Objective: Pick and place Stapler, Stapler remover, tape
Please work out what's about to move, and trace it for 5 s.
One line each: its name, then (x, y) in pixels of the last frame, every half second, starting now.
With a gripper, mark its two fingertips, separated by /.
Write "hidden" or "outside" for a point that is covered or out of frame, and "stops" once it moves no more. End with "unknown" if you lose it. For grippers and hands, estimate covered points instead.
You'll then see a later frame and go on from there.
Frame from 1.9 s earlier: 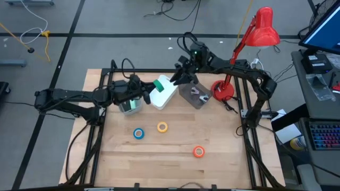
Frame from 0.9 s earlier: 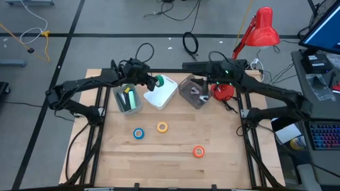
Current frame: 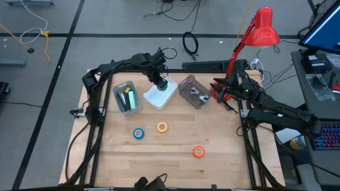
green tape roll: (163, 85) (164, 88) (166, 88) (167, 89) stops
robot's left gripper: (160, 84)/(160, 84) (161, 85)/(161, 86) (165, 86)/(166, 86) (165, 87)/(165, 88) (163, 86)/(166, 88) (160, 88)/(163, 90) (158, 112)/(160, 116) (148, 124)/(150, 128) (160, 125)/(159, 130) (164, 128)/(163, 132) (164, 130)/(163, 134)

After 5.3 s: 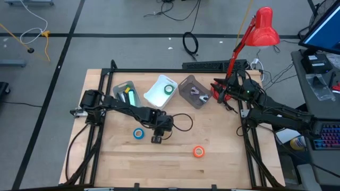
yellow tape roll: hidden hidden hidden hidden hidden hidden (156, 82) (162, 79) (165, 82) stops
robot's left gripper: (164, 130)/(163, 134) (164, 133)/(164, 133) (163, 130)/(162, 134) (163, 129)/(163, 134) (163, 131)/(162, 136) (162, 123)/(162, 124) (155, 81)/(156, 82) (165, 82)/(166, 83) (164, 88)/(165, 89) stops

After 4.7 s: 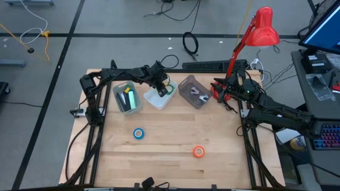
blue tape roll: (139, 134) (139, 134) (139, 134) (139, 134) hidden hidden hidden hidden hidden hidden (151, 107)
robot's left gripper: (165, 86)/(165, 88) (164, 85)/(166, 88) (163, 78)/(165, 81) (150, 104)/(151, 109) (143, 124)/(144, 129) (140, 132)/(142, 137) (139, 134)/(141, 138) (140, 134)/(141, 139) (140, 134)/(141, 139) (141, 136)/(142, 138) (153, 122)/(154, 123)

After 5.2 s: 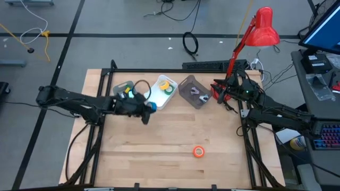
blue tape roll: (151, 107) (159, 95) hidden hidden (163, 97) (164, 98) stops
robot's left gripper: (156, 110)/(156, 111) (162, 92)/(163, 94) (159, 93)/(160, 95) (162, 94)/(163, 95) (165, 99)/(165, 100) (166, 101)/(166, 103) (166, 101)/(167, 103) (165, 97)/(167, 102) (162, 83)/(165, 88) (158, 94)/(160, 100) (162, 97)/(163, 104)
robot's right gripper: (210, 84)/(213, 80) (211, 84)/(213, 80) (211, 85)/(213, 81) (211, 85)/(213, 81) (211, 85)/(213, 81) (211, 85)/(213, 81) (211, 85)/(213, 81) (211, 85)/(213, 81) (209, 89)/(211, 85) (207, 108)/(206, 103) (205, 122)/(204, 116)

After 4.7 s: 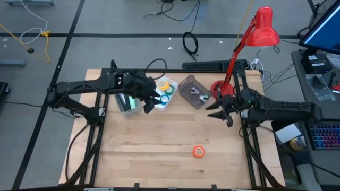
orange tape roll: (199, 152) (199, 152) (199, 152) (199, 152) (199, 152) (199, 152) (192, 149) (176, 129) (169, 110) (168, 105) (168, 105)
robot's left gripper: (161, 96)/(162, 102) (166, 104)/(166, 110) (155, 110)/(155, 116) (136, 110)/(135, 116) (126, 112)/(124, 119) (125, 113)/(124, 120) (125, 112)/(124, 119) (132, 110)/(131, 116) (149, 115)/(148, 121) (161, 111)/(160, 118) (163, 107)/(163, 113)
robot's right gripper: (207, 115)/(206, 110) (205, 127)/(203, 121) (204, 143)/(202, 138) (200, 150)/(199, 145) (199, 151)/(200, 146) (201, 150)/(202, 145) (199, 150)/(199, 149) (177, 126)/(177, 124) (169, 105)/(169, 104) (169, 99)/(169, 98) (168, 101)/(168, 100)

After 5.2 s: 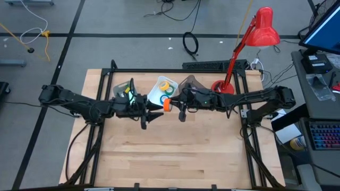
orange tape roll: (168, 105) (167, 105) (167, 106) (166, 108) (162, 104) (158, 92) (157, 87) (159, 89) hidden hidden hidden
robot's left gripper: (163, 107)/(163, 113) (168, 108)/(167, 114) (169, 110)/(168, 113) (168, 115)/(168, 116) (165, 107)/(165, 108) (159, 94)/(160, 95) (159, 93)/(160, 93) (160, 93)/(161, 94) (160, 95)/(161, 96) stops
robot's right gripper: (168, 101)/(168, 100) (168, 101)/(168, 99) (168, 101)/(168, 100) (168, 105)/(168, 100) (185, 106)/(186, 99) (198, 104)/(199, 97) (204, 100)/(206, 94) (208, 100)/(210, 94) stops

